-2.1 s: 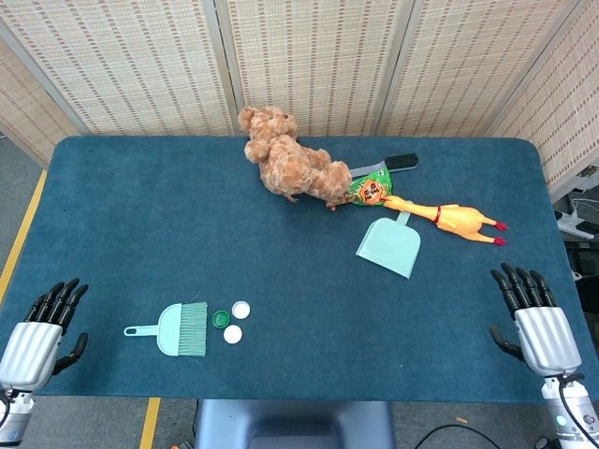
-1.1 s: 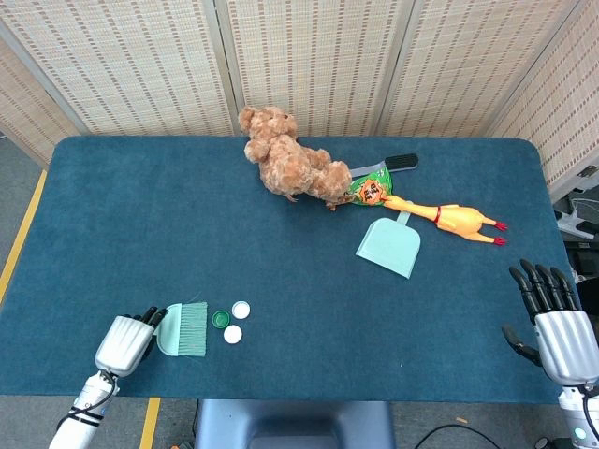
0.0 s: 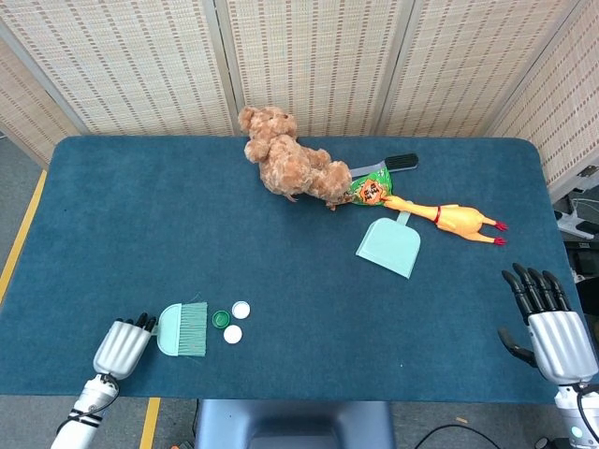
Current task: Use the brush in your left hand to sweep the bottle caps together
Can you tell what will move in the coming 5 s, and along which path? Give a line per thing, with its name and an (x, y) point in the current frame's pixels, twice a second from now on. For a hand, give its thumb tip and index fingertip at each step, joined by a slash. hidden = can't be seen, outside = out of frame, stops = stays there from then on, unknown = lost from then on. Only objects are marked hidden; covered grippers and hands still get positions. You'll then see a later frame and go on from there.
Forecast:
mint green hand brush: (172, 329) (172, 329) (173, 331) (173, 331) (177, 324) (199, 322) (230, 333) (236, 327) (220, 311) (197, 288) (166, 263)
green bottle cap: (221, 319) (221, 319) (221, 319) (221, 319) (221, 319) (221, 319) (221, 319) hidden hidden hidden (177, 276)
white bottle cap: (232, 334) (232, 334) (232, 334) (232, 334) (232, 334) (232, 334) hidden hidden hidden (198, 319) (198, 319)
left robot hand: (143, 338)/(154, 318) (143, 336)/(153, 318) (144, 335)/(153, 318) (142, 332)/(152, 317) (133, 320)/(154, 312) (144, 313)/(171, 308) (191, 328)/(195, 316) (203, 323)/(201, 309) (188, 307)/(186, 293) (164, 286)/(162, 273) (133, 267)/(130, 254)
right robot hand: (501, 330)/(504, 272) (500, 330)/(503, 273) (500, 331)/(502, 273) (495, 333)/(496, 276) (493, 337)/(493, 278) (497, 340)/(497, 280) (498, 346)/(499, 284) stops

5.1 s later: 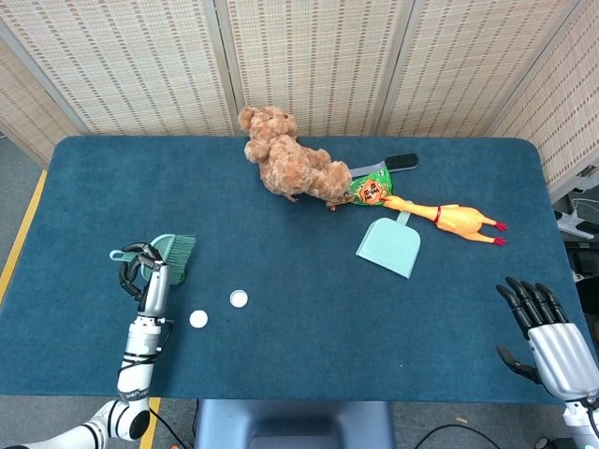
mint green hand brush: (159, 258) (182, 274) (191, 314) (170, 317) (152, 301) (139, 285) (172, 288) (214, 297) (239, 304) (242, 306) (233, 298)
white bottle cap: (198, 319) (198, 319) hidden hidden hidden hidden hidden (126, 291) stops
left robot hand: (126, 263)/(124, 250) (147, 275)/(141, 263) (156, 311)/(157, 297) (139, 307)/(145, 295) (121, 293)/(126, 281) (115, 285)/(119, 271) (149, 291)/(154, 278) (192, 299)/(197, 286) (221, 302)/(226, 291) (226, 302)/(231, 291) (212, 289)/(217, 278)

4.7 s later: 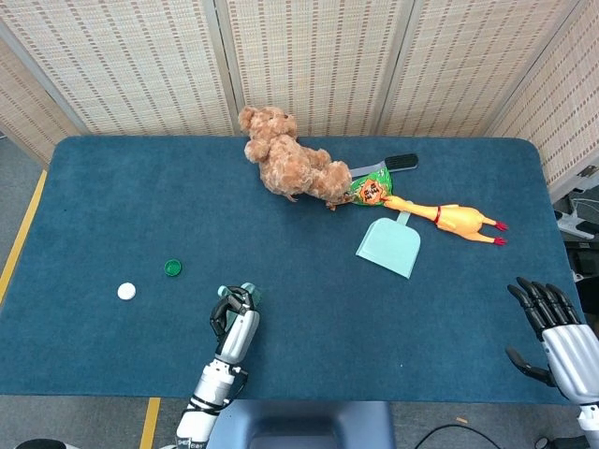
mint green hand brush: (241, 305) (227, 294) (204, 279) (201, 273) (223, 289) (235, 303) (230, 304) (212, 297) (193, 287) (170, 275) (153, 267)
left robot hand: (224, 299)/(228, 288) (205, 282)/(209, 271) (184, 268)/(187, 257) (177, 261)/(180, 251) (196, 277)/(200, 266) (210, 293)/(215, 281) (203, 294)/(208, 282) (183, 290)/(188, 277) (165, 282)/(170, 270) (144, 272)/(147, 260) (128, 265)/(130, 252)
right robot hand: (508, 350)/(509, 286) (508, 350)/(509, 286) (512, 346)/(515, 285) (507, 348)/(508, 287) (507, 350)/(508, 289) (512, 351)/(514, 288) (514, 351)/(518, 287) (512, 352)/(516, 288) (513, 351)/(517, 288) (515, 351)/(520, 288) (517, 351)/(522, 289)

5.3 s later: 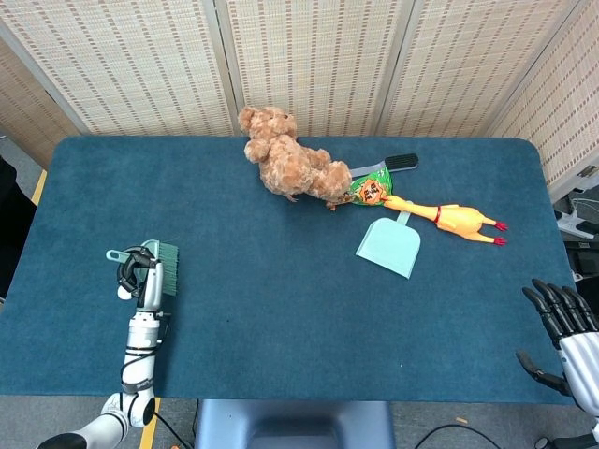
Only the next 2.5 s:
mint green hand brush: (149, 266) (184, 295) (195, 330) (184, 335) stops
left robot hand: (123, 264)/(125, 251) (148, 283)/(151, 275) (148, 311)/(152, 306) (140, 320)/(142, 314) (137, 325)/(142, 317) (139, 333)/(159, 302)
right robot hand: (518, 352)/(523, 289) (514, 355)/(517, 293) (511, 359)/(513, 296) (509, 359)/(510, 297) (507, 359)/(508, 297) (504, 360)/(504, 298)

